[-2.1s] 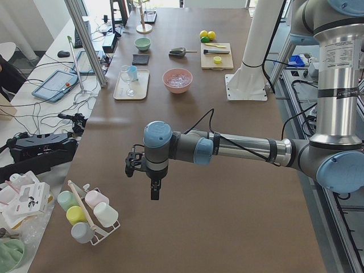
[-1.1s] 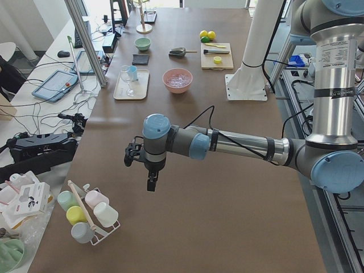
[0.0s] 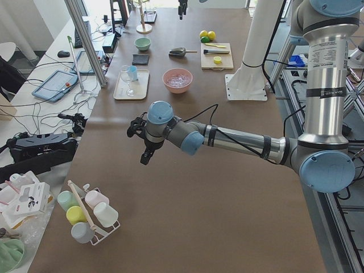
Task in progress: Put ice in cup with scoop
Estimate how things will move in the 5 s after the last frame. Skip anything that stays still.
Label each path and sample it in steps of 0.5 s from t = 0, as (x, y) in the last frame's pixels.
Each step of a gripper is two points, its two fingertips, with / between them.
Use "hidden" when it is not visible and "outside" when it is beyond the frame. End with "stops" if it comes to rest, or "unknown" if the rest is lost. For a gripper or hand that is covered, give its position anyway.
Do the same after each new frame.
robot's left gripper: (146, 157)/(156, 143) (143, 145)/(158, 134) (139, 136)/(154, 128) (141, 117)/(155, 112) (149, 105)/(164, 102) (157, 100)/(171, 97) (166, 95)/(179, 95) (171, 94)/(184, 93) stops
robot's right gripper: (182, 26)/(186, 22) (185, 38)/(189, 33) (190, 47)/(194, 42) (190, 52)/(193, 46) (190, 54)/(192, 49) (192, 56)/(194, 50) stops

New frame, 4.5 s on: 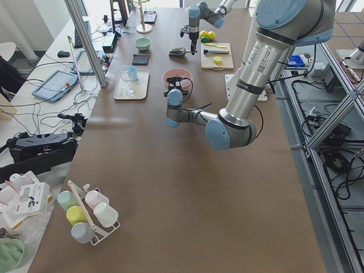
metal scoop: (180, 52) (180, 52) (180, 52) (180, 52) (180, 52) (178, 49) (172, 39) (165, 29) (170, 35) (174, 40) (177, 45)
robot's right gripper: (193, 56)/(194, 52) (193, 55)/(194, 52) (192, 56)/(193, 52) (192, 56)/(193, 53) (192, 55)/(193, 53) (192, 53)/(192, 52) (183, 39)/(183, 37) (178, 28)/(177, 27) (176, 28)/(174, 27) (181, 31)/(179, 31) (188, 33)/(186, 32)

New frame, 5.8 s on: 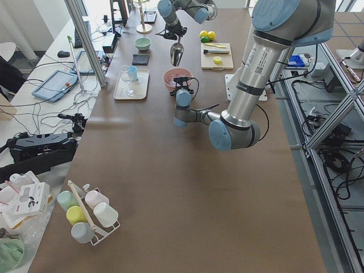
metal scoop: (177, 53) (179, 56) (182, 59) (183, 62) (182, 64) (181, 67) stops
robot's right gripper: (182, 38)/(180, 38) (188, 41)/(185, 41) (189, 43)/(186, 42) (188, 45)/(185, 45) (187, 47)/(184, 47) (186, 50)/(184, 49) (186, 52)/(184, 51) (186, 54)/(183, 54) stops

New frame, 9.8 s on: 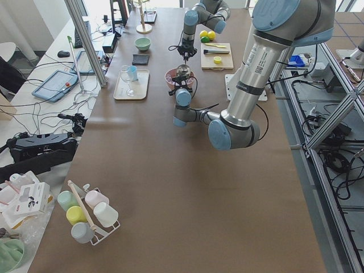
metal scoop: (184, 71) (185, 71) (185, 71) (186, 70) (187, 68) (187, 66) (187, 65) (186, 62) (180, 57) (171, 48) (161, 40)
robot's right gripper: (187, 61)/(184, 61) (187, 61)/(185, 61) (188, 61)/(185, 60) (190, 61)/(187, 60) (190, 59)/(187, 58) (190, 59)/(188, 59) (189, 57)/(187, 57) (189, 55)/(186, 55) (185, 48)/(182, 48) (175, 37)/(173, 37) (167, 30)/(165, 30)

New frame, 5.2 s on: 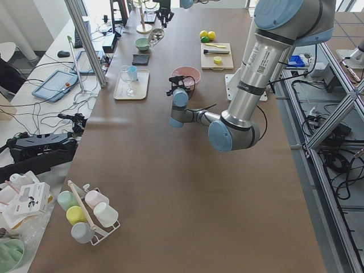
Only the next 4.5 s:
metal scoop: (156, 36) (147, 39) (138, 41) (134, 45) (134, 49) (135, 52) (137, 53) (140, 55) (148, 41) (157, 24)
robot's left gripper: (171, 92)/(184, 89) (169, 94)/(183, 92) (164, 102)/(178, 99) (170, 114)/(184, 109) (172, 128)/(185, 120) (167, 145)/(176, 133) (164, 161)/(169, 146) (160, 169)/(163, 154) (161, 165)/(161, 150) (161, 170)/(159, 155)
robot's right gripper: (164, 29)/(162, 28) (155, 30)/(153, 30) (147, 34)/(145, 34) (146, 40)/(144, 39) (146, 42)/(144, 41) (148, 42)/(146, 41) (149, 43)/(147, 42) (151, 44)/(149, 43) (161, 36)/(159, 35) (170, 17)/(168, 16)

